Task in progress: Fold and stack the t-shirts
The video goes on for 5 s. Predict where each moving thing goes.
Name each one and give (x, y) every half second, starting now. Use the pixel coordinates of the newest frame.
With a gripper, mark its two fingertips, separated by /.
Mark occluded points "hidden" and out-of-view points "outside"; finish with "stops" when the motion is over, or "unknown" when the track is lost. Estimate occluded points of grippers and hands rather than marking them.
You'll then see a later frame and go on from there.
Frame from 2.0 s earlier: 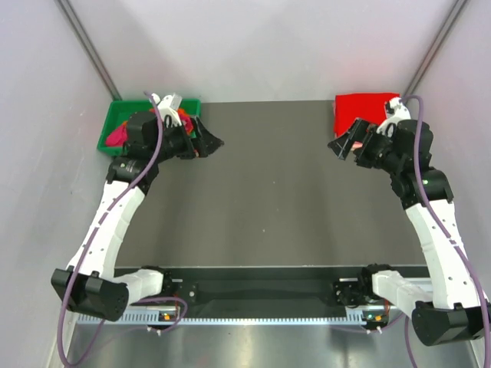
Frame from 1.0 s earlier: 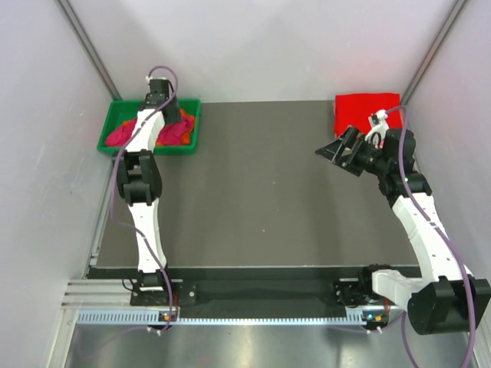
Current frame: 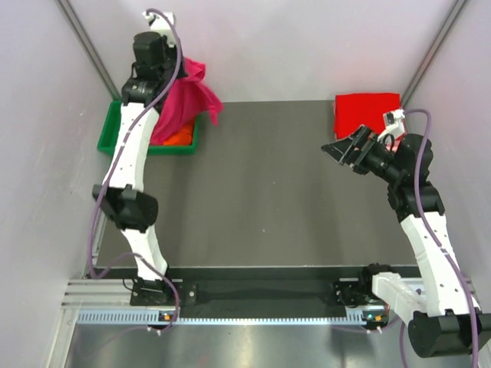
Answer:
magenta t-shirt: (181, 102) (237, 131) (266, 202) (266, 202) (266, 201) (271, 196) (288, 190) (290, 194) (290, 191) (288, 158) (286, 160)
robot's left gripper: (182, 60)/(182, 60) (243, 110)/(243, 110) (210, 175)/(220, 173) (224, 201)/(235, 201) (230, 203)/(230, 203) (221, 170)/(221, 170) (240, 174)/(244, 174) (257, 211)/(268, 211) (259, 167)/(259, 167) (205, 113)/(205, 113) (218, 225)/(219, 224)
robot's right gripper: (324, 146)/(340, 153) (327, 156)/(346, 166) (322, 193)/(338, 203) (285, 232)/(297, 237) (261, 242)/(273, 247) (288, 212)/(288, 212) (327, 203)/(327, 203) (325, 216)/(325, 216) (335, 197)/(335, 197) (375, 113)/(375, 113) (350, 228)/(350, 228)

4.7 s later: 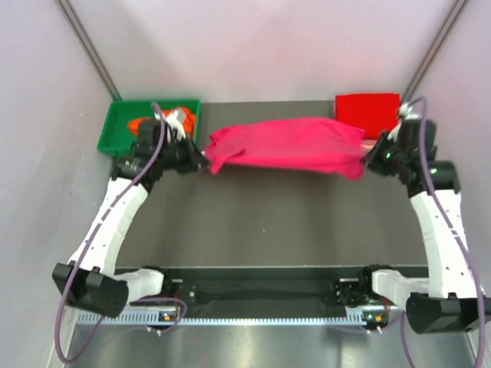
magenta t-shirt: (287, 145) (285, 170) (284, 191) (283, 190) (282, 189) (282, 188) (282, 188) (282, 187) (282, 187) (277, 162) (284, 169)
robot's left gripper: (211, 162)/(211, 162) (216, 222)/(221, 220) (232, 211)/(237, 210) (232, 219)/(237, 219) (233, 226)/(241, 227) (247, 215)/(253, 217) (247, 215)/(254, 216) (248, 212)/(248, 212) (247, 208)/(247, 208) (220, 133)/(220, 133) (136, 112)/(136, 112)
robot's right gripper: (364, 161)/(364, 161) (347, 222)/(360, 229) (341, 236)/(349, 247) (342, 249)/(345, 253) (348, 238)/(348, 238) (345, 236)/(345, 236) (343, 233)/(343, 233) (343, 233)/(343, 233) (345, 233)/(345, 233) (366, 177)/(366, 177) (449, 153)/(449, 153)

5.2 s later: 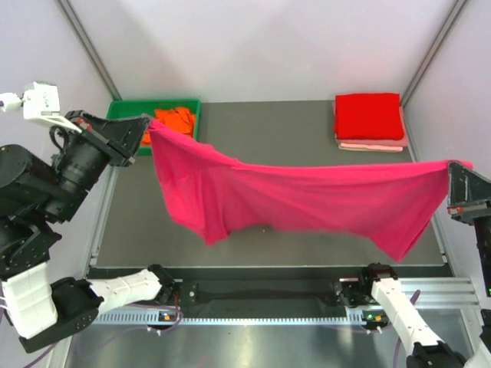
magenta t-shirt: (295, 195) (288, 197) (297, 171) (306, 190) (295, 179) (273, 86) (275, 129) (266, 179) (269, 179) (282, 167) (315, 171)
robot's left gripper: (150, 114)/(150, 114) (188, 90)/(188, 90) (199, 68)/(199, 68) (176, 118)/(176, 118) (211, 94)/(211, 94) (173, 13)/(173, 13) (197, 160)/(197, 160) (205, 216)/(205, 216) (205, 224)/(205, 224) (185, 152)/(185, 152) (182, 114)/(182, 114)
robot's right gripper: (456, 158)/(456, 158) (421, 134)/(421, 134) (434, 136)/(434, 136) (441, 165)/(441, 165) (367, 109)/(367, 109) (392, 15)/(392, 15) (363, 144)/(363, 144) (349, 220)/(349, 220) (361, 224)/(361, 224) (382, 170)/(382, 170) (424, 137)/(424, 137)

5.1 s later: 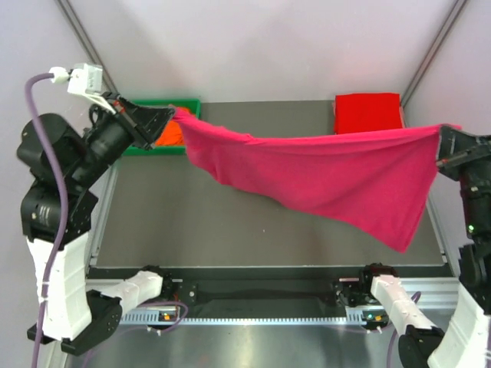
magenta t-shirt: (324, 172) (299, 198) (298, 233) (298, 238) (297, 236) (297, 234) (300, 230) (304, 235) stops
robot's left gripper: (174, 106)/(174, 106) (157, 122)/(157, 122) (208, 158)/(208, 158) (241, 157)/(242, 156) (224, 172)/(231, 170) (226, 201)/(226, 201) (221, 186)/(221, 186) (209, 198)/(218, 196) (224, 187)/(231, 185) (227, 185)/(230, 184) (227, 181)/(227, 181)
robot's right gripper: (448, 124)/(448, 124) (466, 146)/(466, 146) (388, 166)/(388, 166) (381, 180)/(381, 180) (380, 175)/(380, 175) (379, 174)/(379, 174) (384, 173)/(384, 173) (382, 176)/(382, 176) stops

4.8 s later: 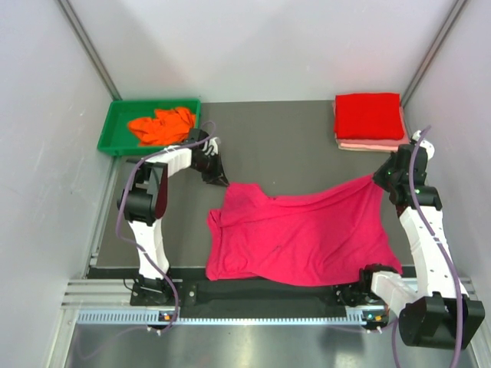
magenta t-shirt: (304, 235) (302, 233) (292, 193) (289, 196) (286, 189) (281, 136) (262, 89) (255, 149) (269, 174) (272, 176) (271, 177)
robot's left gripper: (229, 185)/(229, 185) (222, 178)/(222, 178) (196, 101)/(196, 101) (143, 99)/(143, 99) (152, 92)/(152, 92) (187, 43)/(187, 43) (155, 41)/(155, 41) (190, 176)/(190, 176) (200, 208)/(200, 208) (199, 214)/(199, 214) (205, 203)/(205, 203)
robot's right gripper: (379, 174)/(379, 174) (375, 176)/(375, 176) (391, 126)/(391, 126) (443, 158)/(443, 158) (417, 143)/(417, 143) (386, 33)/(386, 33) (394, 51)/(394, 51) (355, 173)/(355, 173) (360, 215)/(360, 215) (365, 221)/(365, 221) (361, 215)/(361, 215)

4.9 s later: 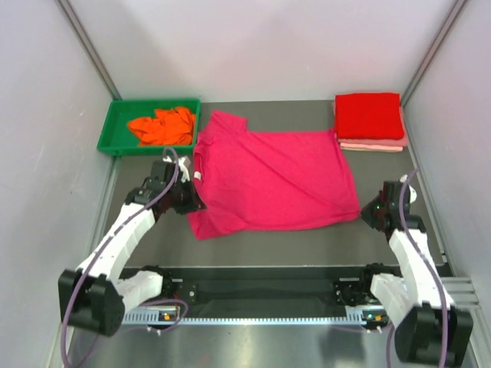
magenta t-shirt: (271, 178) (269, 174) (268, 170) (268, 167) (267, 166) stops
robot's left gripper: (206, 208)/(206, 208) (203, 178)/(203, 178) (200, 167)/(200, 167) (197, 160)/(197, 160) (194, 160)/(194, 160) (195, 157)/(195, 157) (195, 155)/(195, 155) (194, 149)/(198, 149) (204, 184)/(211, 183) (195, 204)/(204, 201) (186, 207)/(194, 201)
robot's right gripper: (362, 214)/(362, 214) (354, 202)/(354, 202) (355, 191)/(355, 191) (356, 189)/(356, 189) (351, 181)/(351, 181) (347, 171)/(347, 171) (348, 171)/(348, 171) (345, 167)/(353, 171) (349, 192)/(356, 198) (350, 194)/(356, 200) (354, 195)/(354, 195)

